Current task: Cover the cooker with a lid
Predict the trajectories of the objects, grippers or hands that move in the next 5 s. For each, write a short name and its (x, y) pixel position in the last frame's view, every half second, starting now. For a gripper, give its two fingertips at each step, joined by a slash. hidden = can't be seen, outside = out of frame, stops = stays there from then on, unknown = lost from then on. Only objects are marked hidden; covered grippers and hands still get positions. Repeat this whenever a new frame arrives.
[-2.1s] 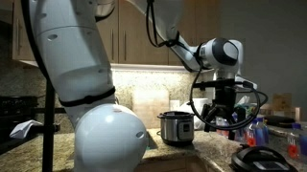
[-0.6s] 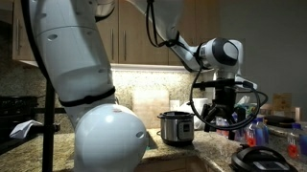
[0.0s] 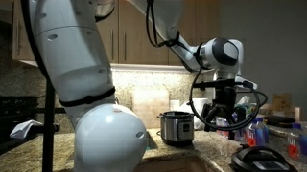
gripper: (231, 140)/(208, 133) (240, 130)/(224, 119) (262, 128)/(246, 117) (264, 142)/(248, 129) (265, 147)/(250, 133) (273, 160)/(258, 142) (263, 161)/(250, 141) (255, 153)/(244, 135) (252, 152)/(244, 134) (252, 151)/(245, 136) (249, 150)/(246, 143)

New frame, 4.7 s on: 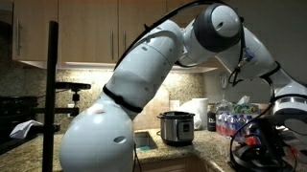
black cooker lid: (262, 162) (259, 161) (254, 159) (250, 157) (248, 153) (242, 141) (239, 128) (234, 121) (228, 116) (212, 105) (189, 101)
gripper: (251, 151)/(246, 138) (247, 148)/(246, 145) (244, 146)/(244, 144) (238, 147)/(237, 146) (235, 143)/(234, 142) (229, 130)/(228, 129) (226, 115)/(225, 114) (225, 120)/(224, 119) (219, 110)/(218, 109) (202, 95)/(202, 94) (181, 93)/(180, 92)

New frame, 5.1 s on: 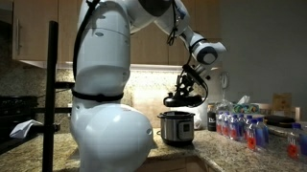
black cooker lid: (183, 100) (178, 101) (173, 103) (174, 110) (175, 108) (175, 106) (177, 108) (178, 109) (178, 110) stops
gripper: (176, 93)/(175, 92) (166, 94)/(166, 94) (167, 97)/(166, 97) (168, 105)/(168, 104) (170, 102)/(169, 102) (169, 100)/(169, 100) (172, 101)/(172, 101) stops

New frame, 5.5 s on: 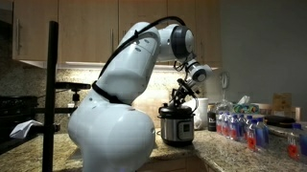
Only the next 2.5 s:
gripper: (171, 104)/(170, 103) (172, 105)/(168, 100) (175, 104)/(168, 95) (177, 102)/(170, 93) (184, 99)/(176, 91) (208, 87)/(197, 83)

